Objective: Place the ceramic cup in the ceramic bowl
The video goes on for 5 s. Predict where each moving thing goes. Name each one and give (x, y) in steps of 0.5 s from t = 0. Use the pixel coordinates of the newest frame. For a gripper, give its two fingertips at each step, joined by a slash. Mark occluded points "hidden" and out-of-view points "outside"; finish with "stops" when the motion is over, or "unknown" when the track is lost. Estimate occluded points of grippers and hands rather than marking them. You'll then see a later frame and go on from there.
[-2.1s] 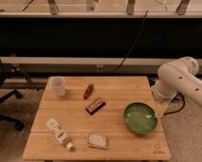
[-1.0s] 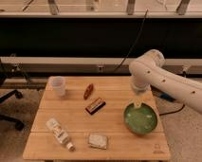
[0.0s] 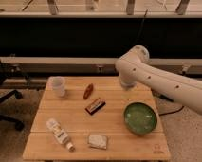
robot's right gripper: (124, 102)/(118, 81) (120, 100)/(113, 79) (115, 98)/(108, 78) (110, 97)/(103, 77) (106, 97)/(99, 76) (102, 97)/(95, 77) (100, 97)/(93, 77) (96, 98)/(89, 77) (93, 98)/(85, 78) (89, 99)/(82, 78) (85, 98)/(78, 78)

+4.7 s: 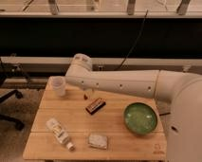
translucent white cup: (58, 86) (58, 86) (58, 86) (58, 86) (58, 86) (58, 86) (58, 86) (62, 87) (69, 88) (76, 89) (83, 90)
robot's right gripper: (88, 98)/(80, 78) (84, 98)/(76, 78) (80, 97)/(73, 78) (80, 96)/(71, 77) (73, 95)/(63, 78) (69, 96)/(57, 81) (65, 98)/(53, 84) (65, 101)/(53, 88) (62, 98)/(57, 92) (61, 94)/(61, 93) (63, 91)/(62, 90)

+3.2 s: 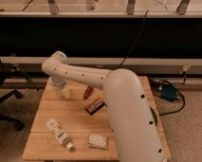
translucent white cup: (58, 86) (65, 87) (72, 88) (79, 89) (85, 90) (92, 92) (99, 93) (106, 94) (112, 95) (119, 96) (126, 97)
robot's right gripper: (64, 100)/(52, 86) (64, 100)/(54, 90) (61, 96)/(58, 93) (63, 93)/(62, 92) (65, 90)/(65, 90) (70, 86)/(70, 85) (82, 86)/(81, 85) (92, 88)/(92, 86) (101, 90)/(101, 89) (114, 96)/(113, 95) (125, 102)/(125, 101)

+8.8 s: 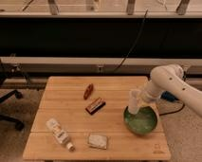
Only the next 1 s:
translucent white cup: (134, 101) (134, 102) (136, 112)
robot's right gripper: (135, 108)/(134, 104) (137, 115)/(132, 99) (140, 116)/(133, 95)

